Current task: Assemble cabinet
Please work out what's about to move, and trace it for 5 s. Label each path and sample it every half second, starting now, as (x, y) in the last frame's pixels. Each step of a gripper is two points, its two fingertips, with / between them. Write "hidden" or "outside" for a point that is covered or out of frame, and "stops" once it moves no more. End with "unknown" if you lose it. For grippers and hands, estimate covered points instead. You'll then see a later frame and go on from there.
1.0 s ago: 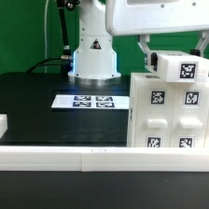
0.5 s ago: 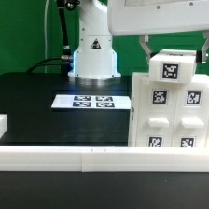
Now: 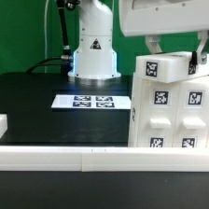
gripper: (163, 64)/(196, 64) (170, 64)/(190, 64) (175, 63)/(190, 65) (176, 56)/(199, 55) (179, 51)/(204, 48) (171, 50)/outside (164, 51)/outside (163, 54)/outside (164, 54)/(207, 48) (169, 57)/(199, 51) (172, 57)/(188, 51)

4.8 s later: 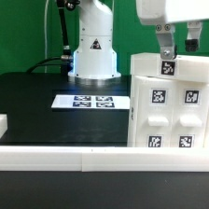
gripper: (171, 57)/(191, 51) (172, 59)/(182, 53) (161, 66)/(180, 59) (164, 66)/(178, 61) (160, 66)/(181, 61) (156, 65)/(189, 62) (156, 63)/(194, 62) (157, 63)/(195, 62) (162, 63)/(194, 64) (168, 64)/(188, 65) (174, 63)/(181, 66)

